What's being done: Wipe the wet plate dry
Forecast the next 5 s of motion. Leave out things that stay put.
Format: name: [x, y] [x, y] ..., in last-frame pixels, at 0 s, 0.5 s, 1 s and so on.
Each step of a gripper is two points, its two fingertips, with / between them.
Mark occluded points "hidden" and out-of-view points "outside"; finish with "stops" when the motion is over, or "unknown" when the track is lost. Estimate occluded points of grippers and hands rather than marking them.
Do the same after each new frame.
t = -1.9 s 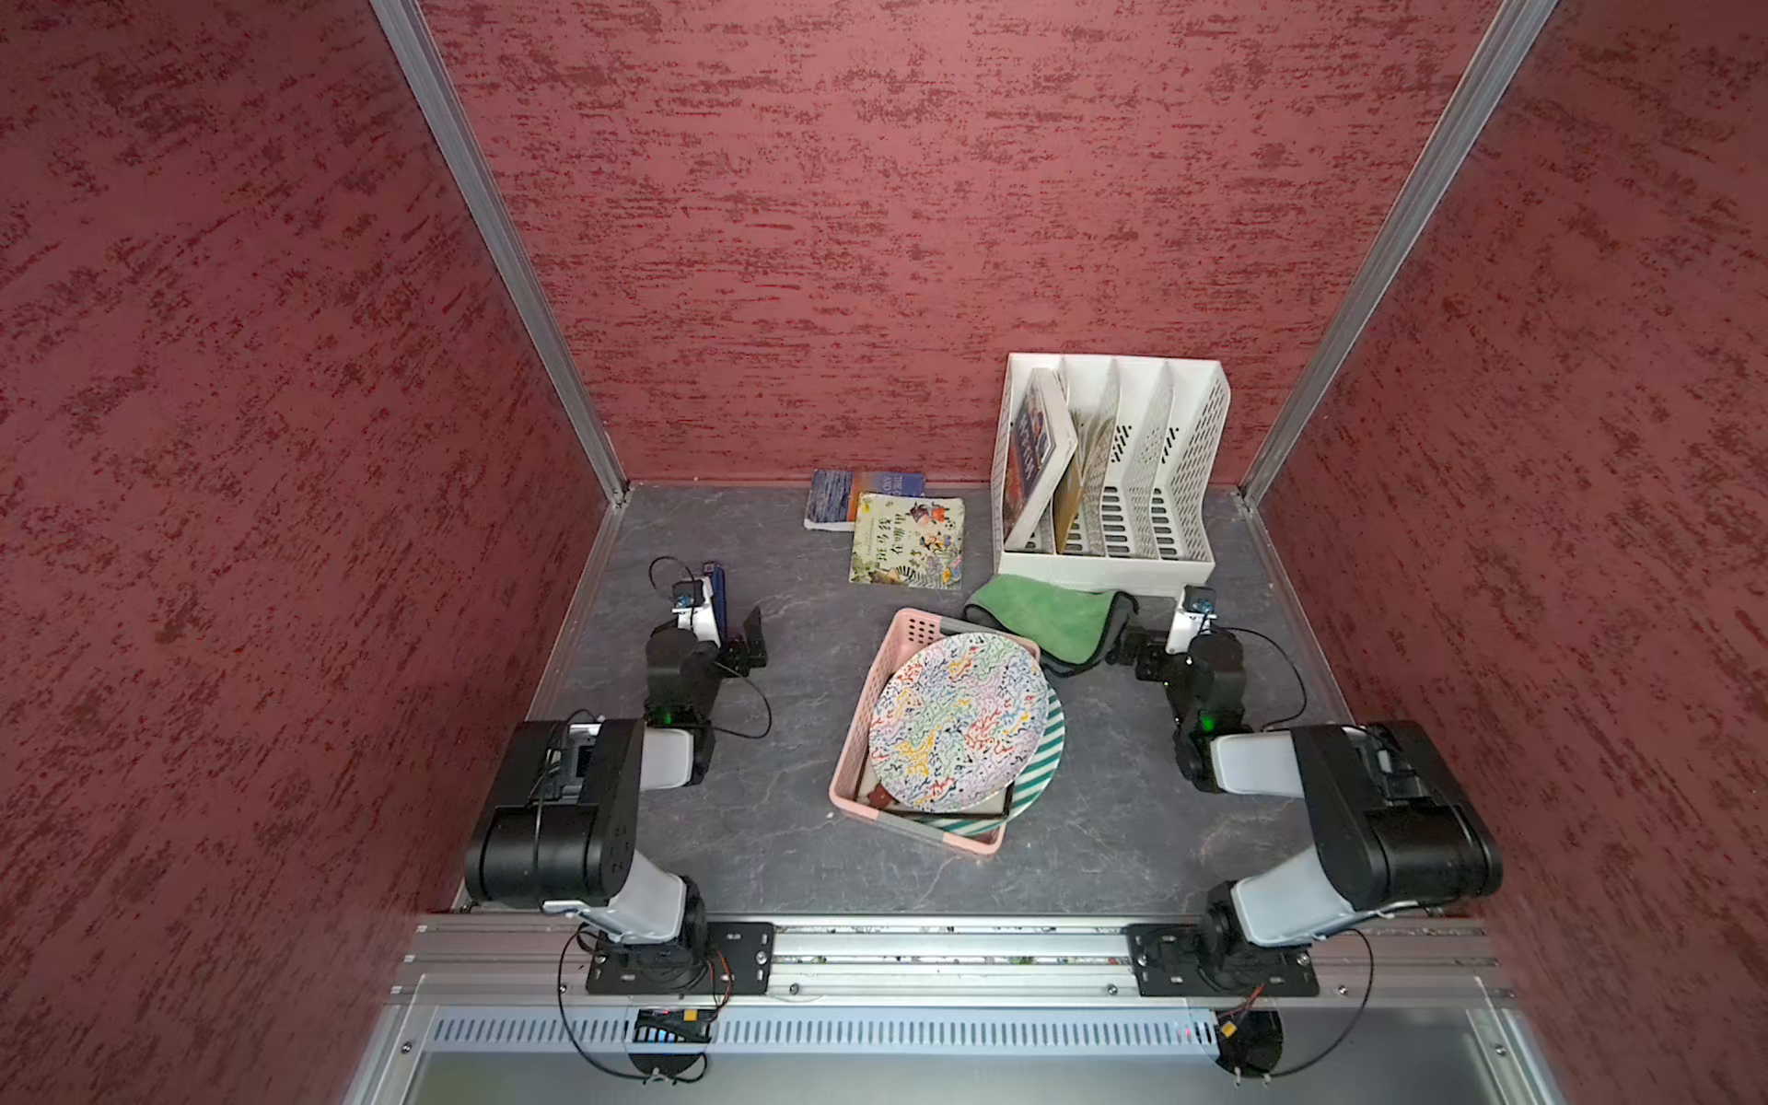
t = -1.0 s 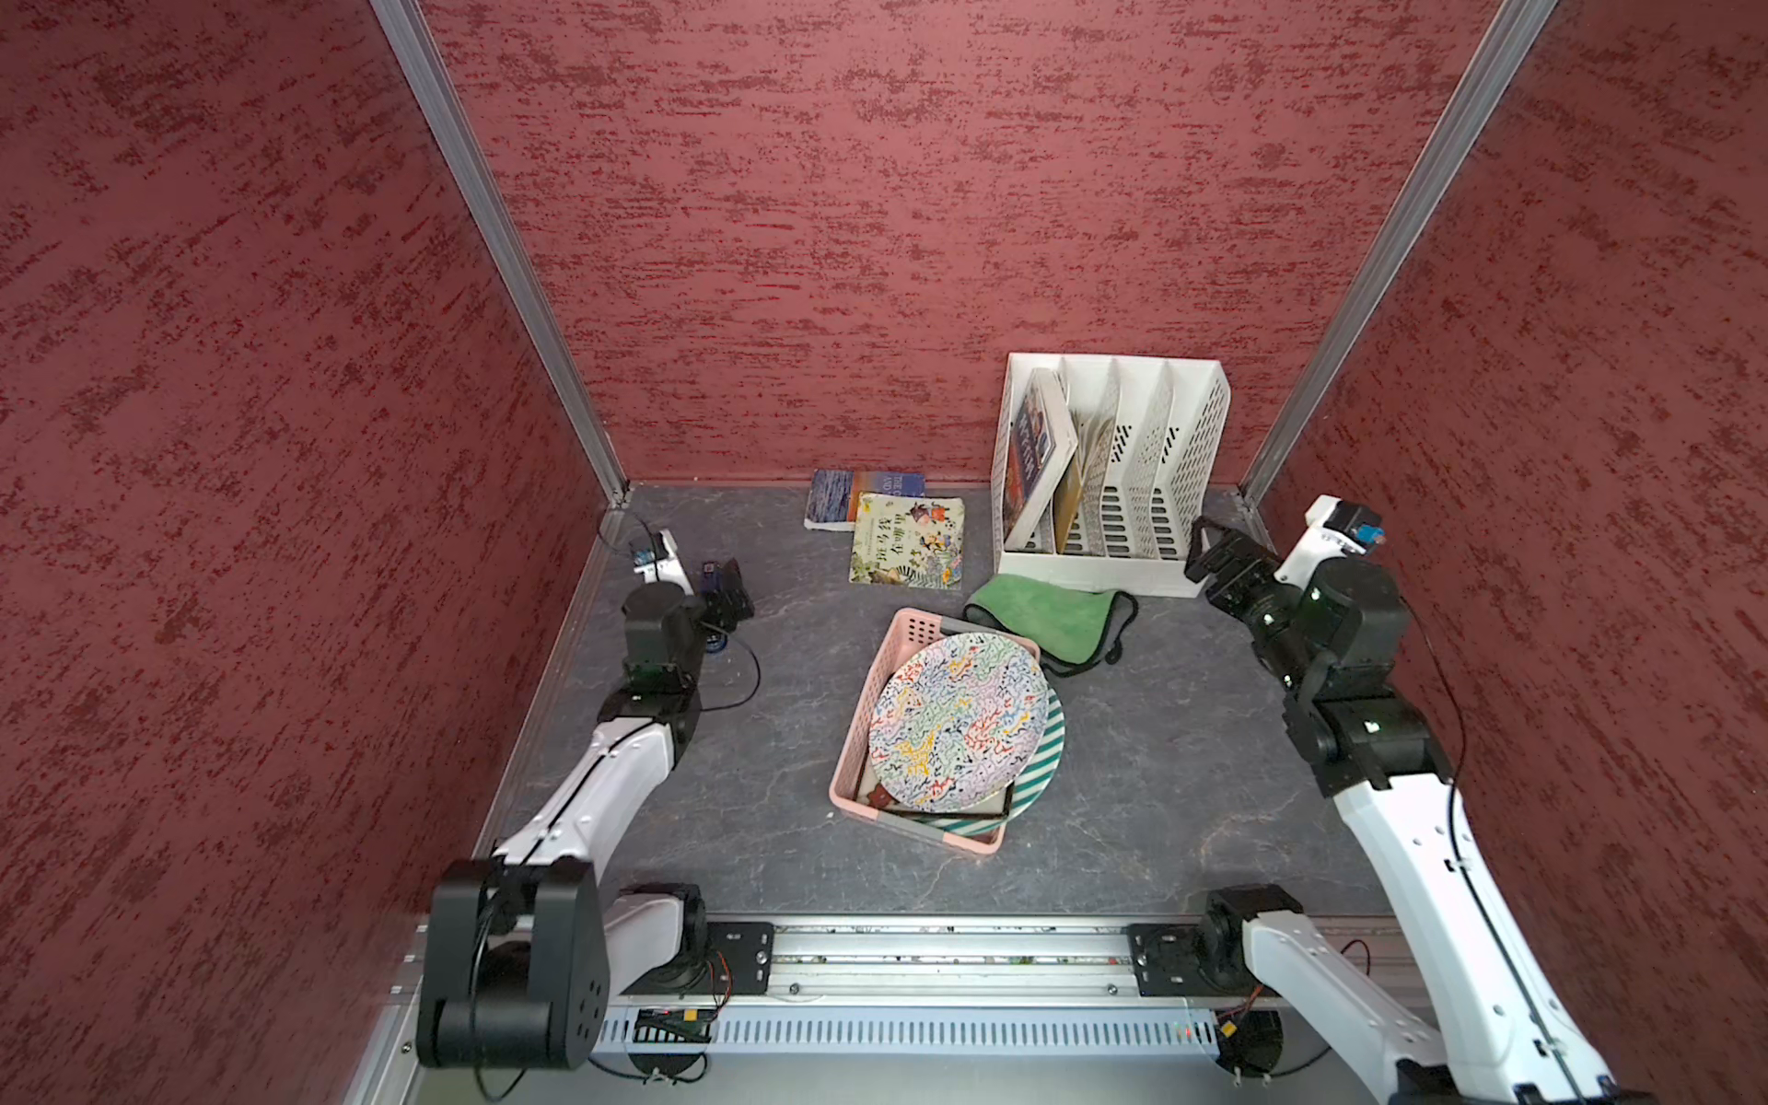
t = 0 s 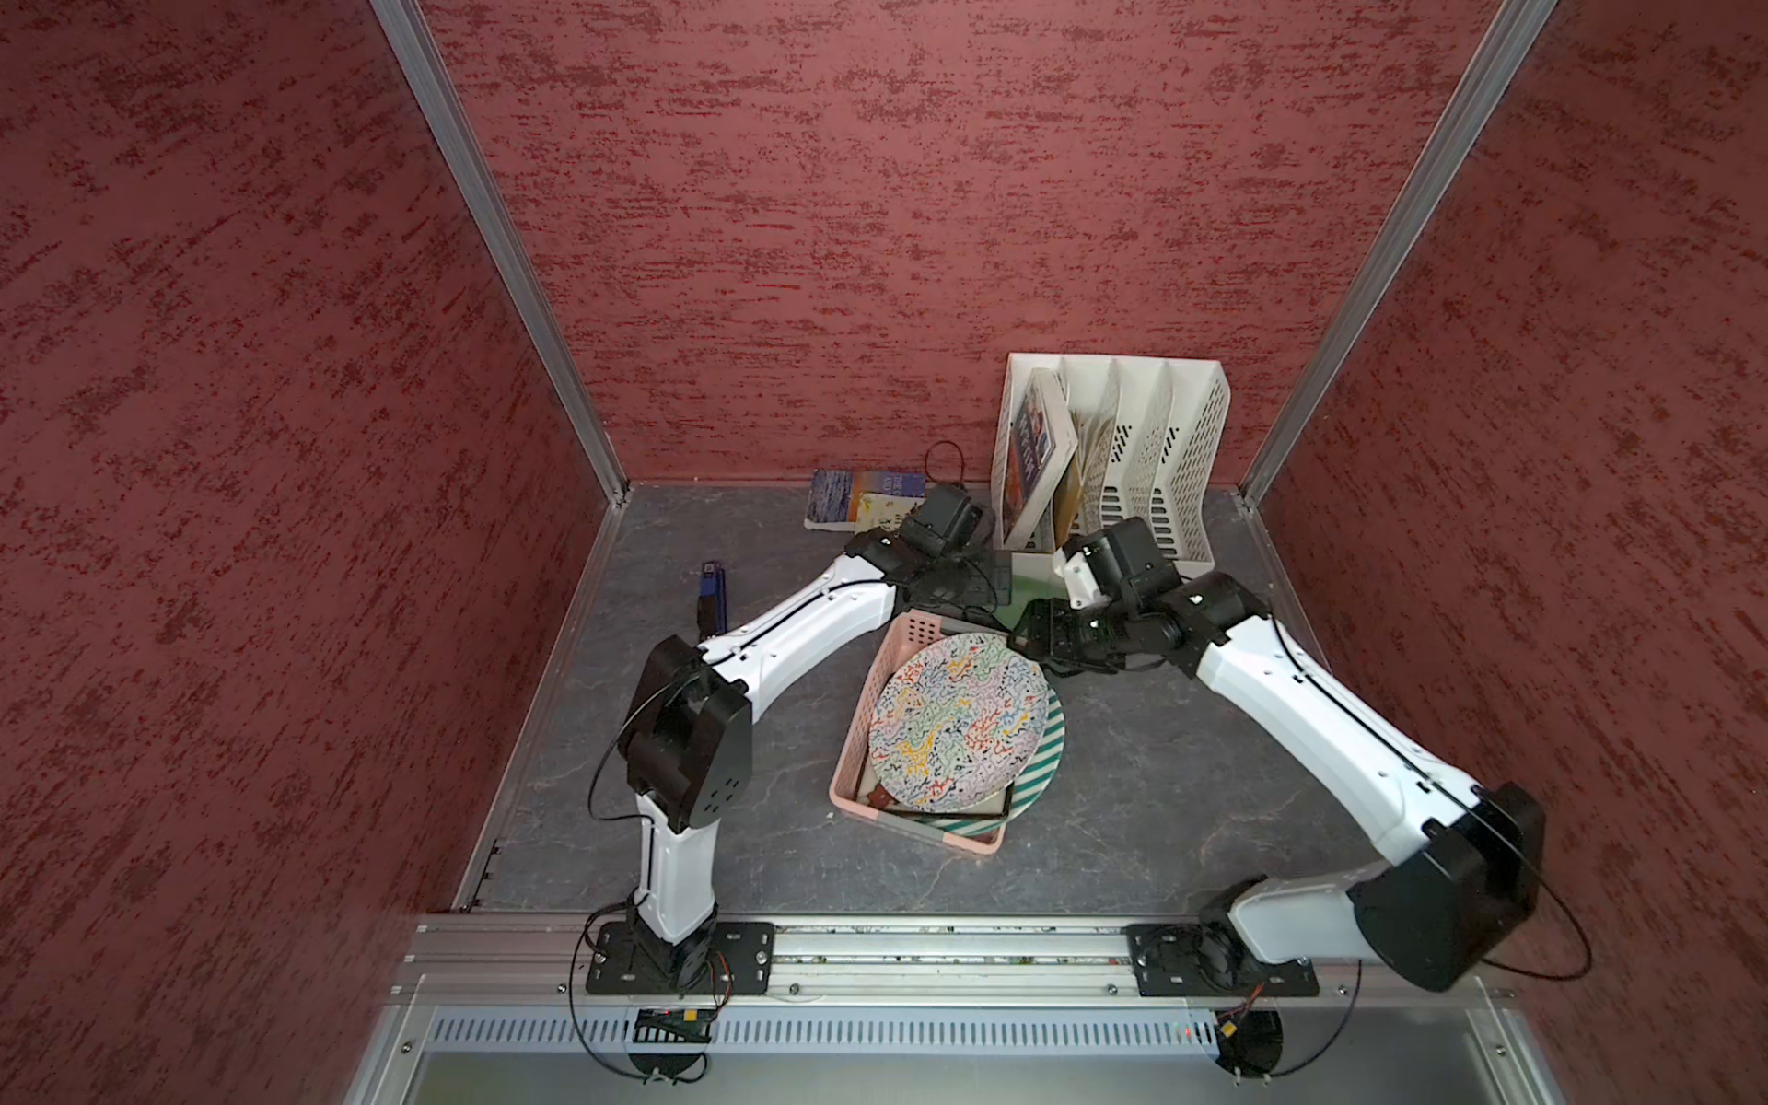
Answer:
round multicolor speckled plate: [959, 721] [946, 718] [939, 709] [1080, 592] [1186, 589] [1195, 612] [1188, 606] [1114, 578] [1012, 526] [1026, 445] [985, 491]
green cloth: [1050, 619] [1050, 619] [1050, 619] [1050, 619] [1059, 623] [1061, 624] [1058, 561] [1042, 474] [1041, 485] [977, 489] [1020, 453]
robot's left gripper: [943, 579]/[1008, 580] [843, 637]/[903, 620] [856, 651]/[909, 633] [905, 534]/[961, 523] [1051, 593]/[1101, 608] [1000, 620]/[1049, 636] [1026, 604]/[1029, 606] [1024, 465]/[1028, 466] [1046, 504]/[1050, 504] [974, 519]/[977, 518] [1014, 444]/[1017, 443]
robot's right gripper: [1010, 643]/[1055, 652] [994, 698]/[1024, 703] [978, 689]/[987, 690] [1071, 595]/[1077, 596] [1232, 604]/[1239, 608] [1220, 625]/[1227, 628] [1222, 627]/[1229, 630] [1160, 598]/[1165, 600] [1041, 533]/[1044, 537] [1076, 458]/[1078, 462] [1027, 501]/[1028, 505]

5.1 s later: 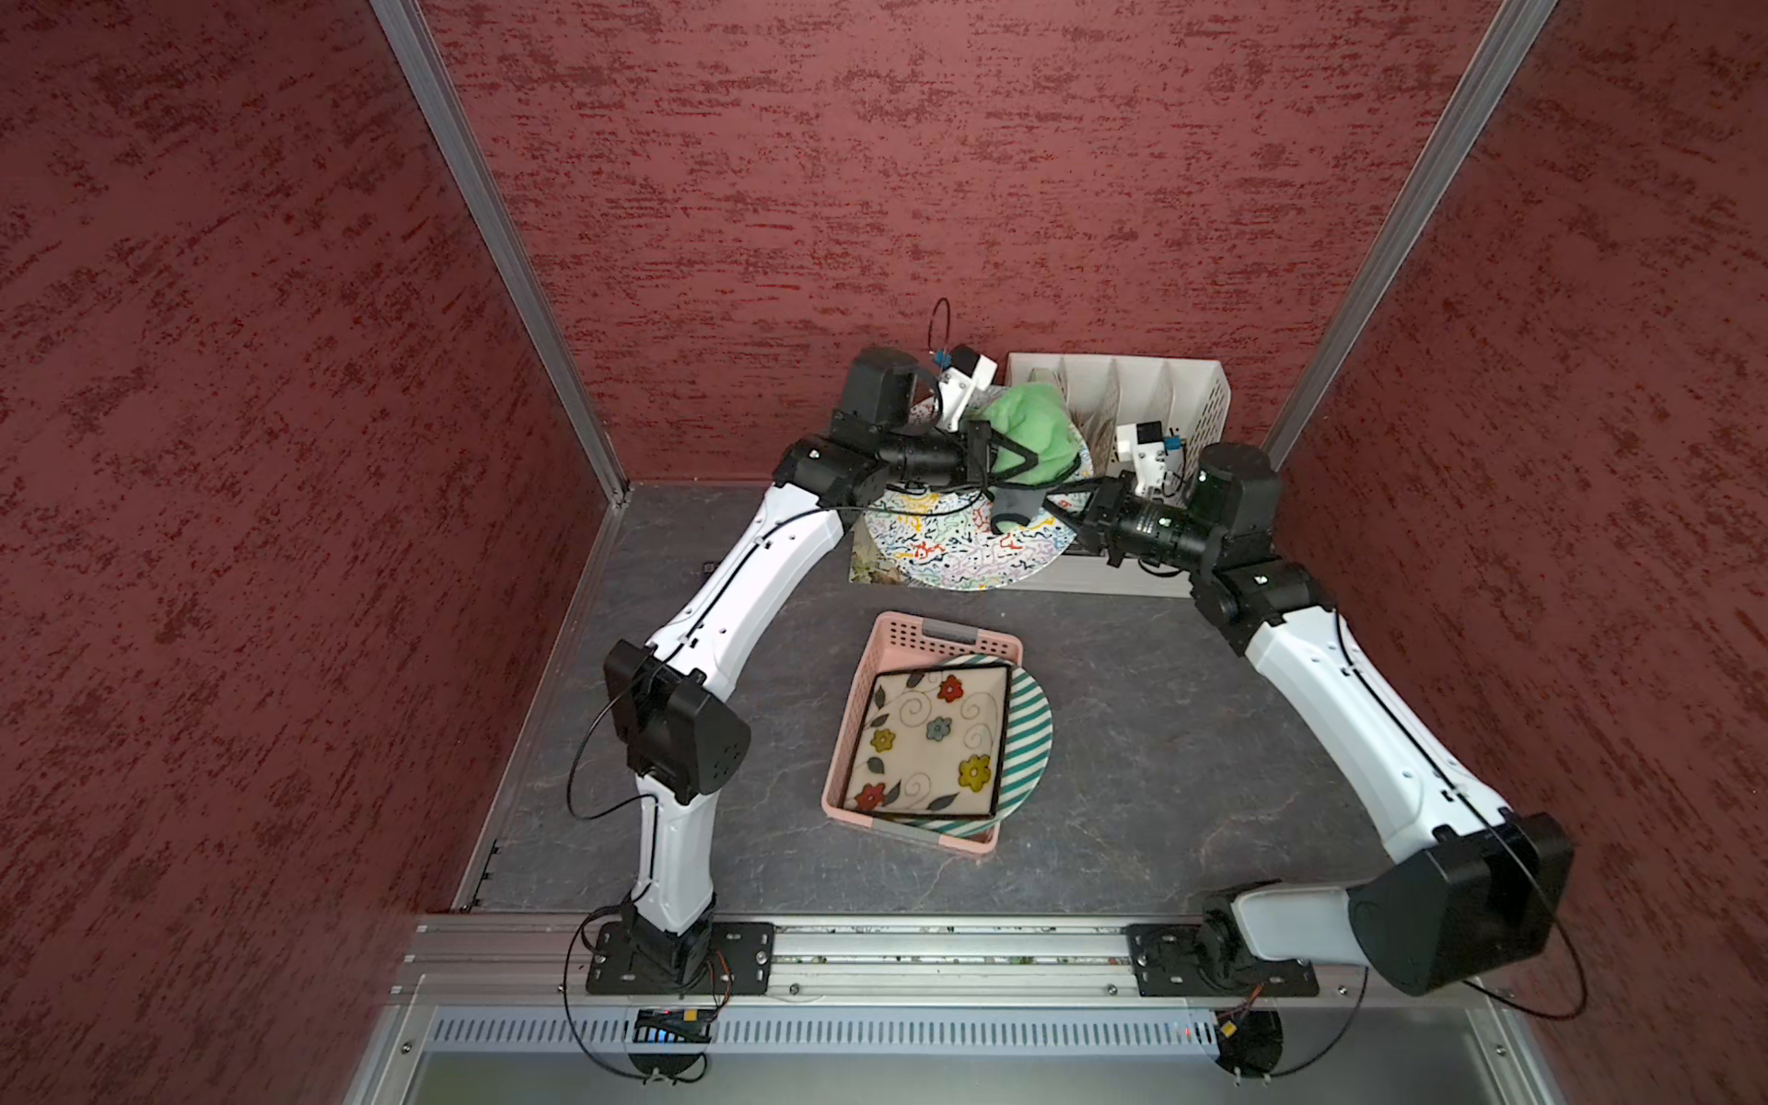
round multicolor speckled plate: [978, 500] [972, 467] [1015, 359] [1027, 318] [967, 320] [946, 321] [892, 329] [922, 242] [889, 273] [870, 220] [887, 250]
green cloth: [1028, 448] [967, 406] [980, 420] [869, 337] [820, 263] [804, 295] [817, 262] [883, 303] [728, 201] [706, 229] [720, 228]
robot's left gripper: [1032, 463]/[1034, 463] [979, 425]/[981, 424] [974, 452]/[976, 452] [834, 335]/[833, 332] [847, 243]/[844, 241] [802, 272]/[798, 271] [836, 237]/[833, 235] [918, 273]/[914, 271] [734, 167]/[729, 167] [728, 228]/[723, 227] [731, 214]/[726, 213]
robot's right gripper: [1037, 492]/[1038, 496] [1029, 472]/[1031, 475] [1068, 384]/[1070, 388] [1091, 358]/[1088, 363] [1019, 373]/[1016, 377] [1004, 376]/[1001, 380] [963, 379]/[960, 382] [972, 286]/[969, 289] [936, 346]/[933, 349] [936, 272]/[933, 276] [954, 306]/[951, 309]

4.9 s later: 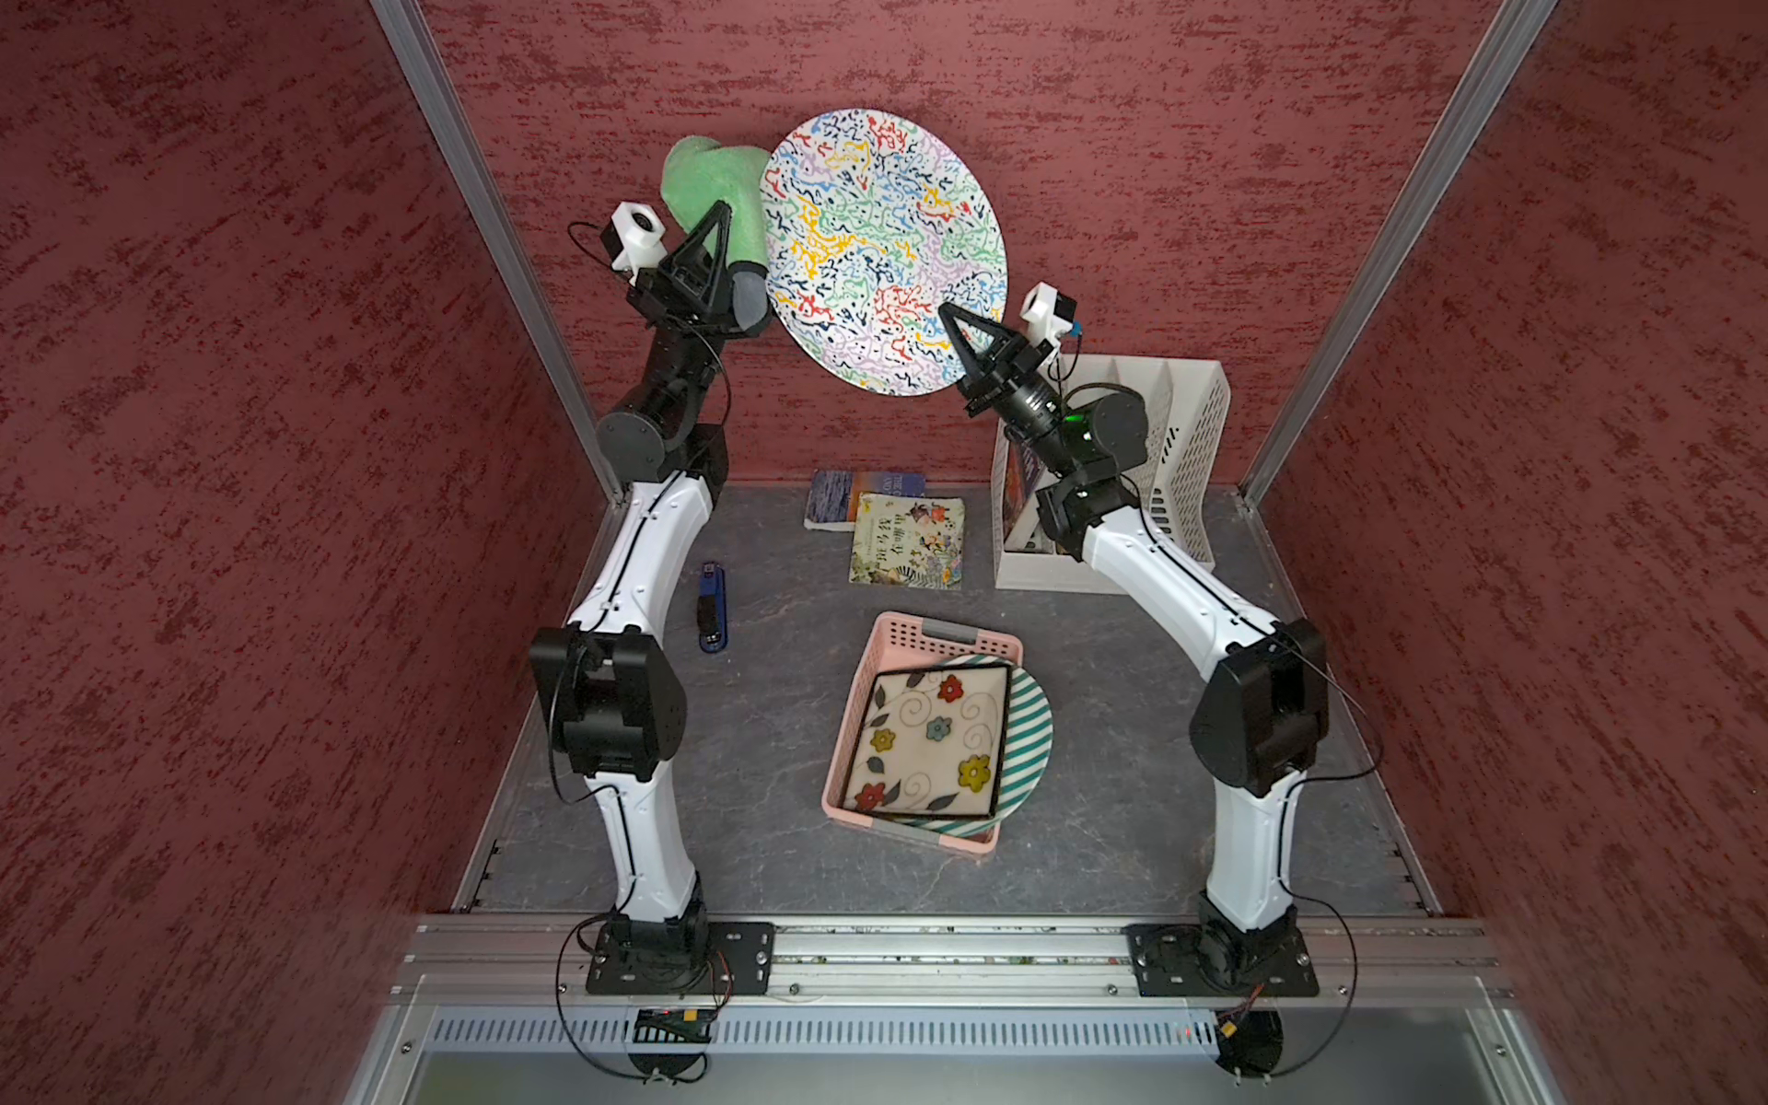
round multicolor speckled plate: [884, 251] [879, 239] [794, 230] [796, 262] [917, 301] [862, 407] [789, 460] [851, 403] [879, 253] [796, 271] [853, 241]
green cloth: [716, 224] [743, 251] hidden hidden [785, 381] [883, 429] [794, 406] [815, 422] [732, 316] hidden [821, 290]
robot's left gripper: [734, 209]/[730, 208] [763, 206]/[758, 205] [867, 226]/[863, 224] [800, 246]/[796, 244] [807, 365]/[809, 363] [898, 437]/[902, 437] [772, 418]/[776, 417] [817, 439]/[820, 438] [726, 294]/[724, 291] [756, 225]/[752, 222] [825, 259]/[822, 255]
robot's right gripper: [945, 307]/[942, 310] [948, 316]/[944, 319] [898, 254]/[894, 256] [870, 301]/[868, 304] [967, 331]/[968, 336] [885, 419]/[888, 423] [852, 445]/[855, 448] [905, 407]/[907, 411] [961, 286]/[959, 290] [882, 307]/[879, 310] [942, 252]/[940, 256]

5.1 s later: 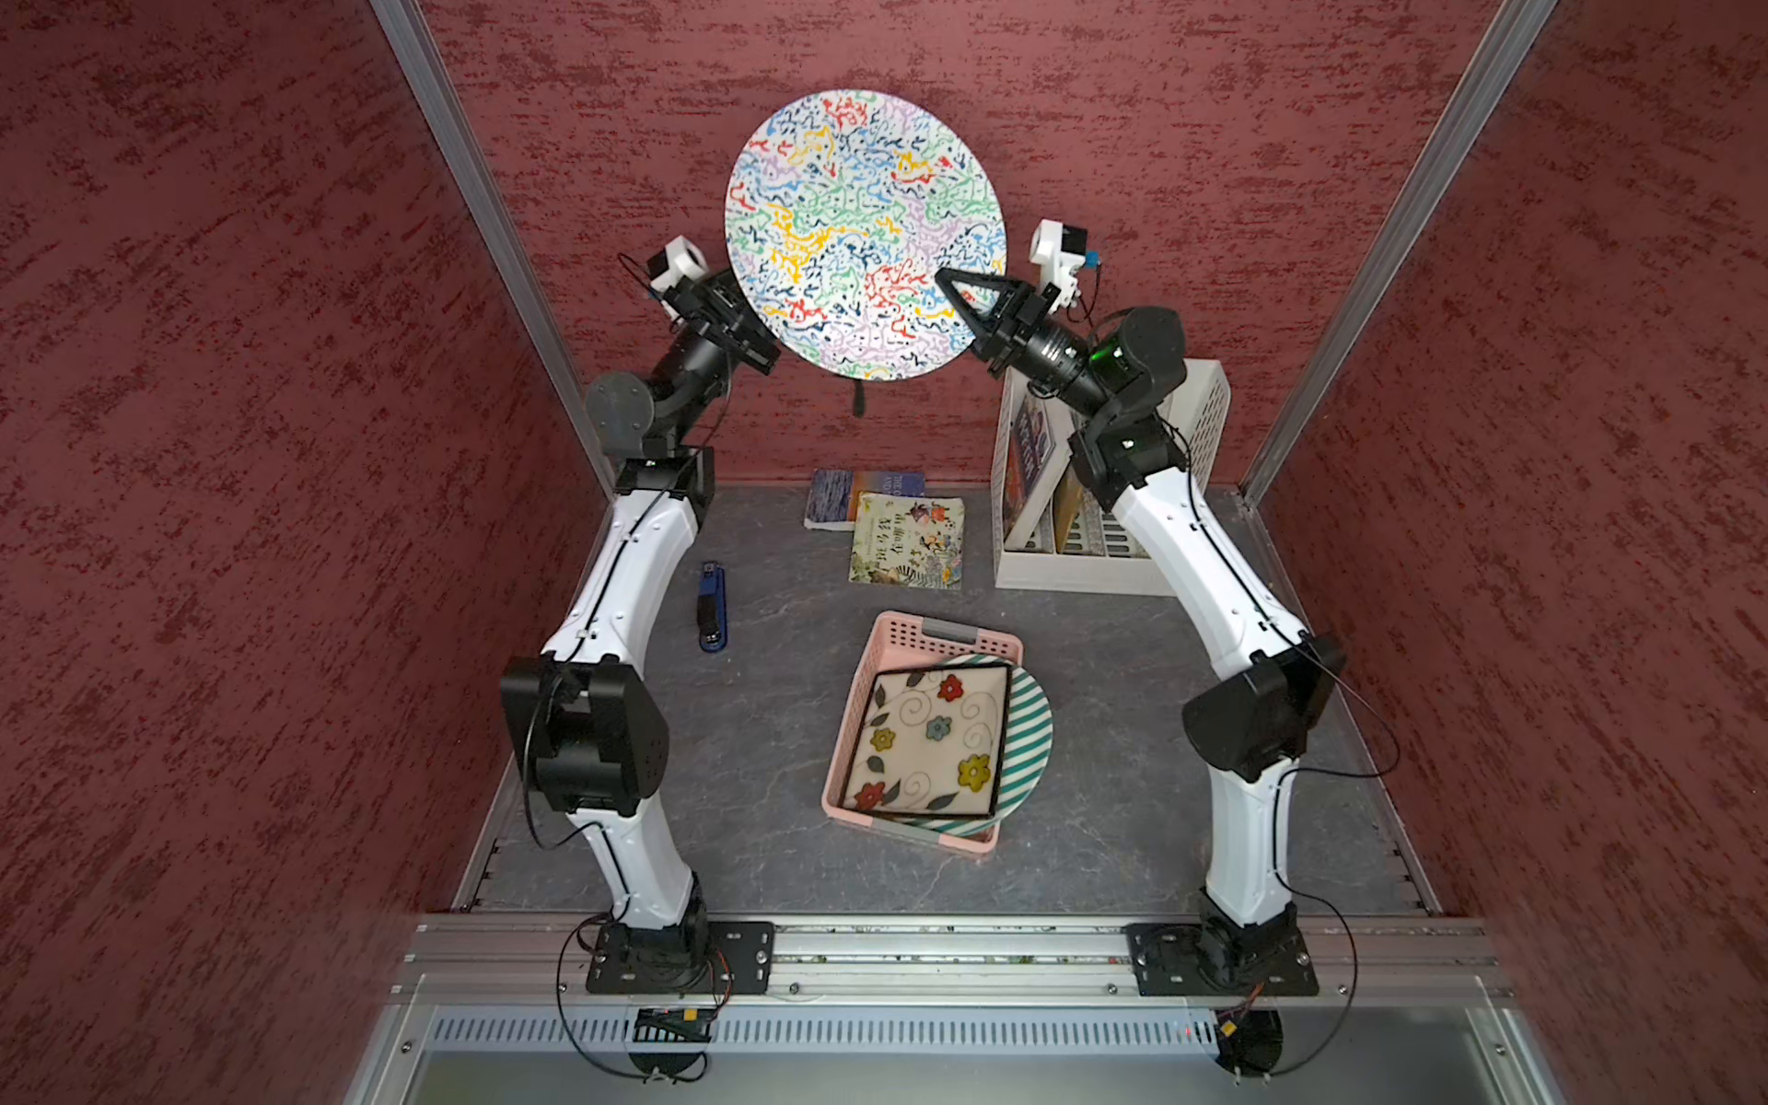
round multicolor speckled plate: [865, 235] [771, 254] [1025, 436] [1171, 657] [1135, 671] [1100, 685] stops
green cloth: [821, 290] [843, 312] [716, 384] [765, 492] [780, 508] [796, 525] [814, 617] [823, 630] [823, 614] [831, 540] [929, 524]
square floral plate: [928, 740] [928, 740] [928, 740] [928, 740] [928, 740] [928, 740] [928, 740] [928, 740] [918, 728] [935, 690] [909, 554]
robot's left gripper: [786, 252]/[783, 248] [831, 270]/[828, 267] [721, 359]/[721, 357] [774, 479]/[778, 478] [796, 492]/[799, 491] [799, 513]/[802, 511] [818, 609]/[821, 608] [826, 619]/[829, 619] [827, 617]/[831, 617] [822, 532]/[825, 531] [934, 530]/[937, 531]
robot's right gripper: [938, 277]/[937, 281] [872, 285]/[871, 288] [1071, 456]/[1074, 459] [1195, 671]/[1198, 676] [1142, 677]/[1145, 682] [1148, 704]/[1177, 737] [1038, 694]/[1065, 710] [976, 714]/[1009, 728] [940, 706]/[948, 710] [968, 672]/[977, 676] [941, 542]/[947, 549]

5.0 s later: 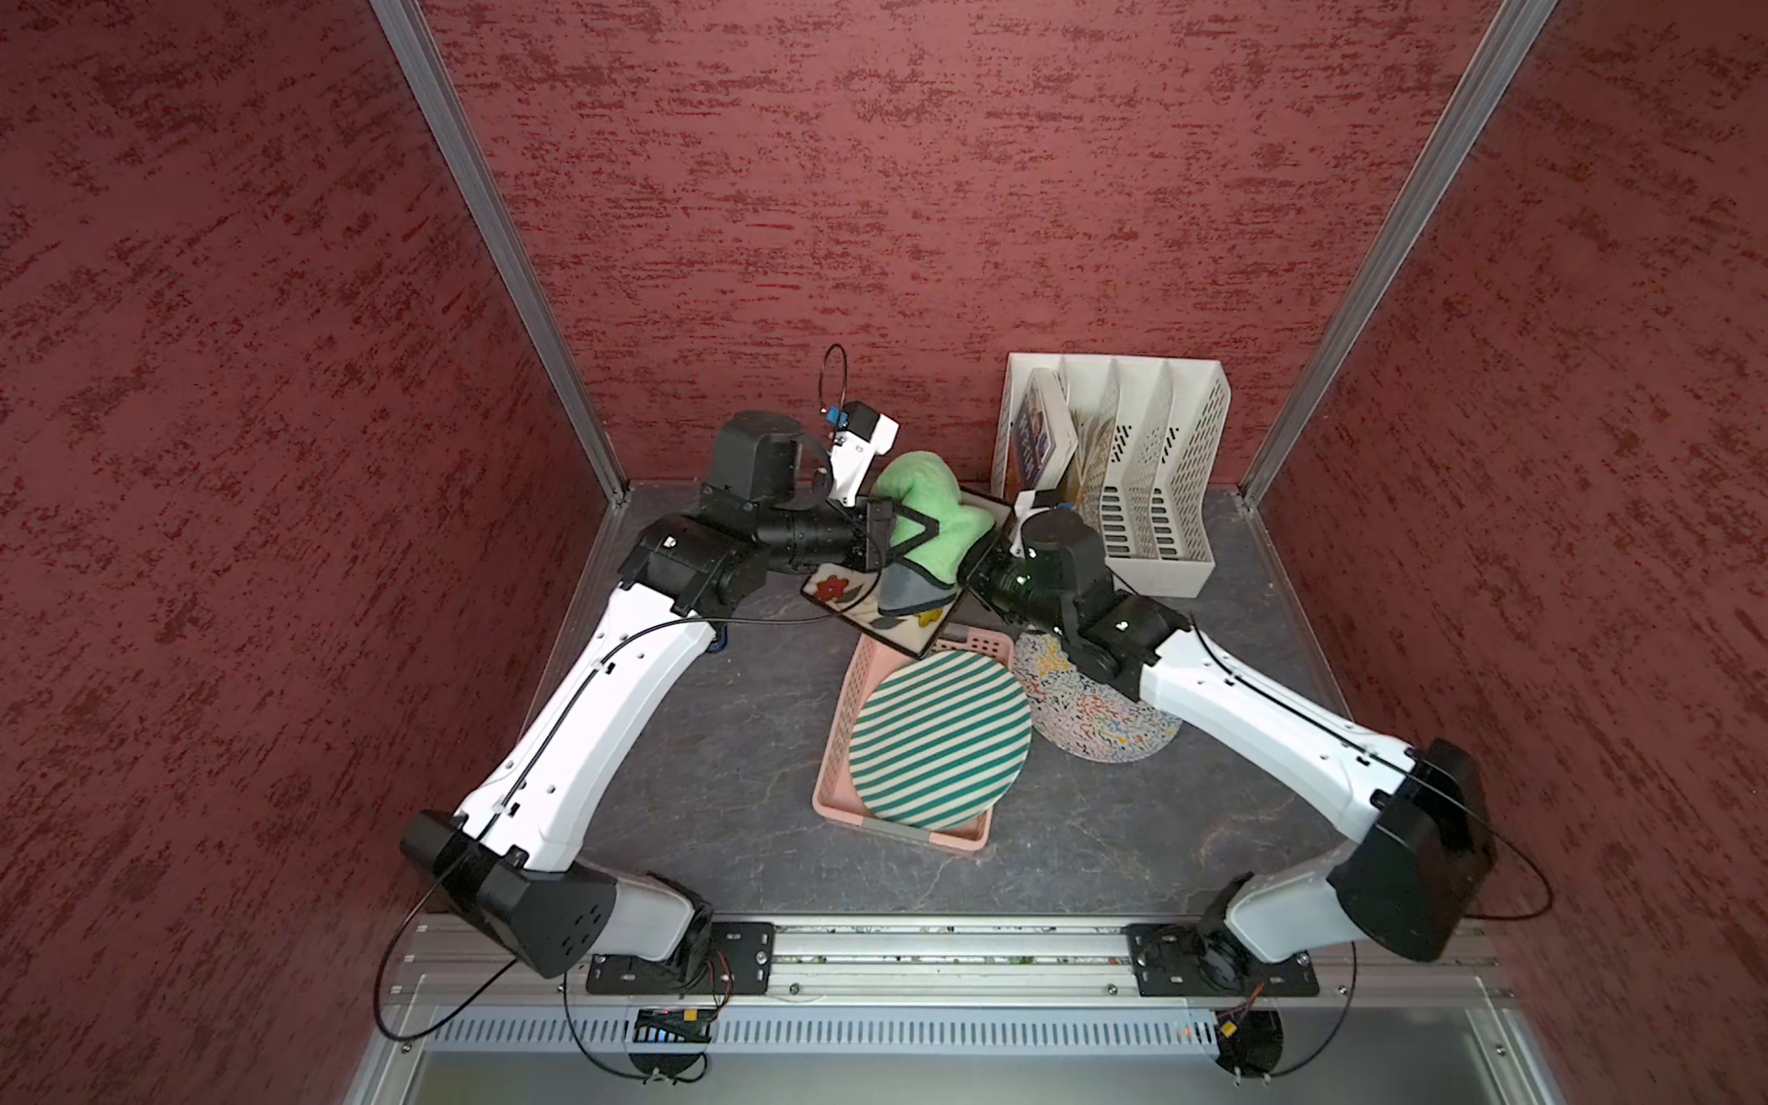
green cloth: [931, 525] [898, 519] [881, 472] [870, 455] [916, 464] [872, 448] [847, 414] [817, 326] [818, 323] [825, 269] hidden
square floral plate: [909, 561] [914, 456] [851, 558] [860, 532] [935, 472] [955, 460] [1014, 397] [975, 351] [980, 322] [921, 315] [898, 254]
robot's left gripper: [931, 526]/[934, 526] [895, 538]/[898, 538] [898, 479]/[900, 479] [864, 482]/[866, 481] [939, 495]/[941, 495] [924, 496]/[926, 496] [830, 402]/[831, 400] [827, 293]/[825, 290] [819, 299]/[816, 296] [830, 235]/[826, 233] [898, 232]/[894, 229]
robot's right gripper: [943, 549]/[949, 555] [937, 472]/[941, 479] [900, 535]/[904, 541] [952, 471]/[955, 478] [954, 457]/[957, 464] [931, 471]/[936, 477] [1054, 392]/[1055, 401] [1015, 360]/[1010, 369] [1031, 337]/[1025, 345] [972, 337]/[965, 344] [960, 278]/[952, 284]

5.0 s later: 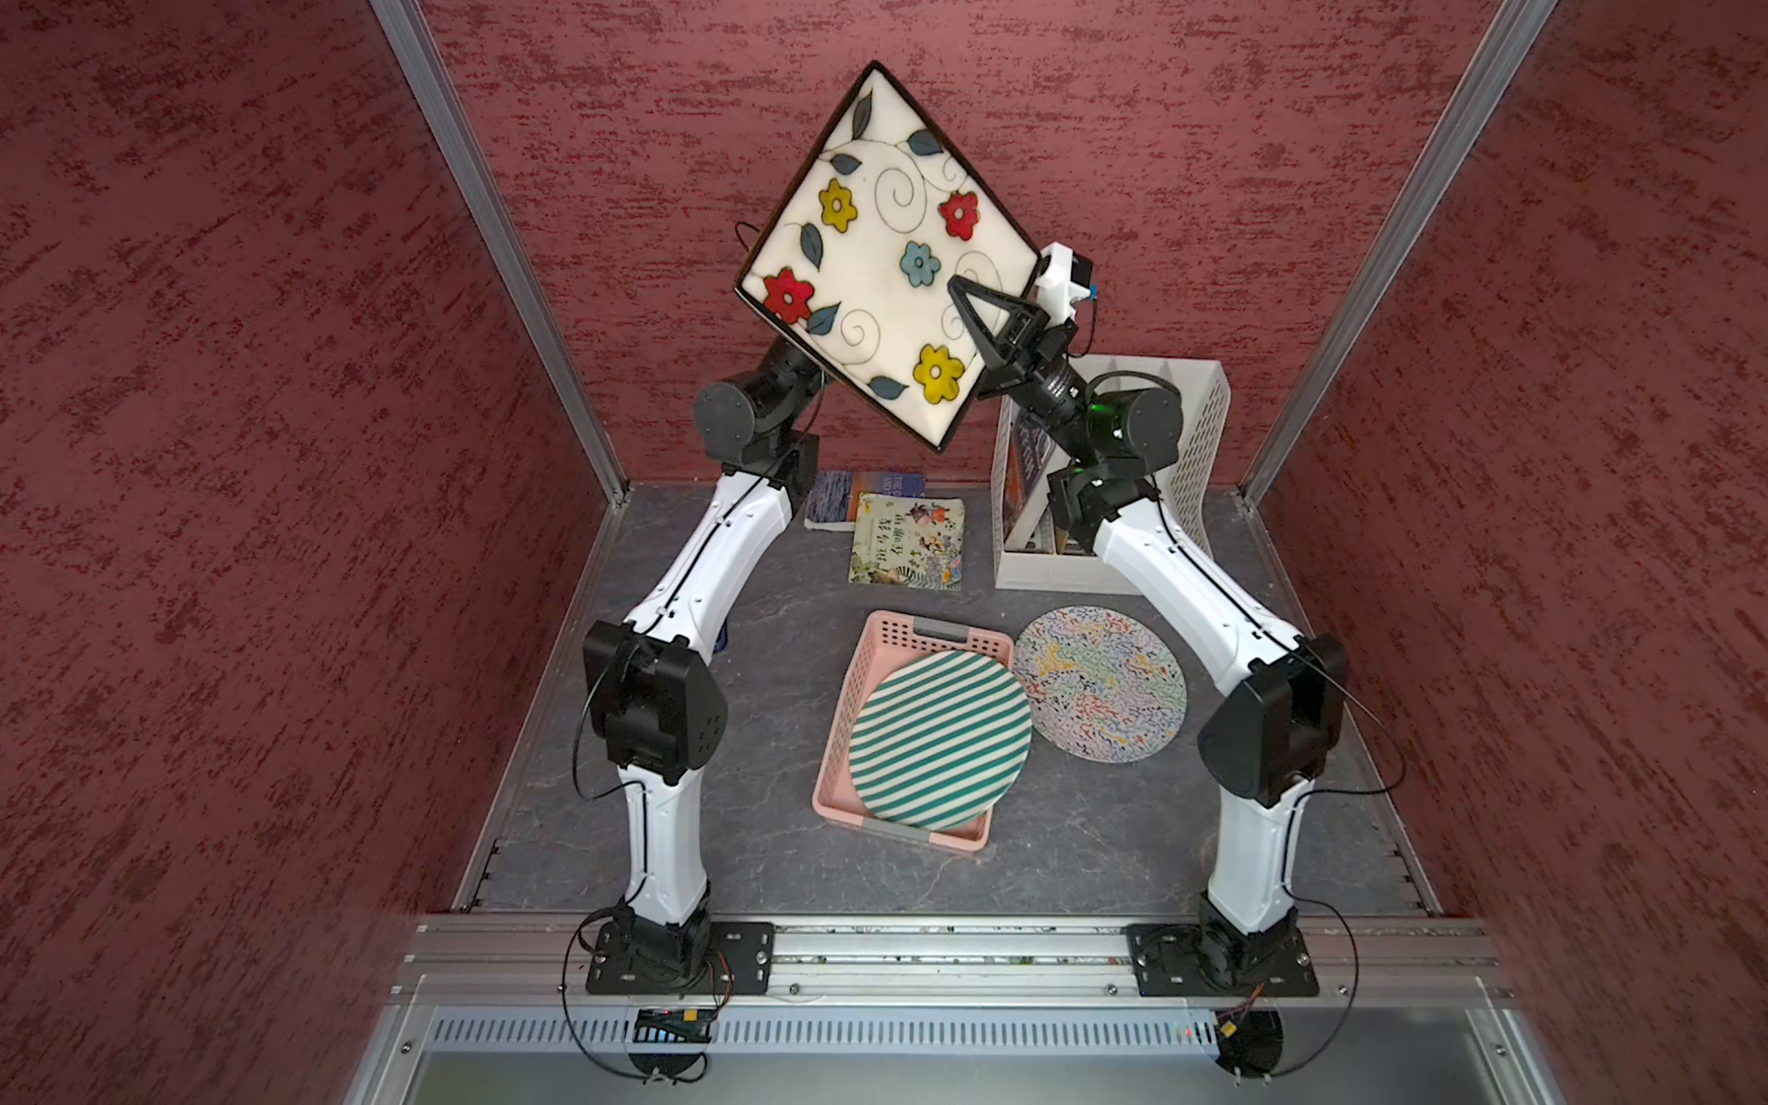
green cloth: hidden [862, 271] [950, 298] [940, 365] [900, 406] [916, 399] [901, 408] [879, 357] [859, 272] [926, 265] [862, 268]
square floral plate: [898, 254] [950, 240] [950, 171] [939, 284] [923, 378] [883, 467] [905, 446] [982, 327] [971, 260] [926, 178] [909, 232]
robot's left gripper: [898, 232]/[894, 229] [864, 213]/[860, 211] [941, 251]/[937, 247] [928, 332]/[929, 330] [910, 419]/[914, 418] [936, 425]/[939, 425] [876, 432]/[878, 431] [860, 356]/[860, 353] [865, 242]/[863, 239] [928, 217]/[924, 214] [854, 209]/[850, 206]
robot's right gripper: [960, 278]/[952, 283] [999, 270]/[992, 276] [1020, 206]/[1012, 212] [1003, 342]/[1005, 350] [958, 373]/[962, 380] [885, 486]/[890, 491] [930, 434]/[934, 440] [1053, 331]/[1052, 340] [1021, 281]/[1015, 288] [976, 207]/[968, 212] [931, 279]/[925, 285]

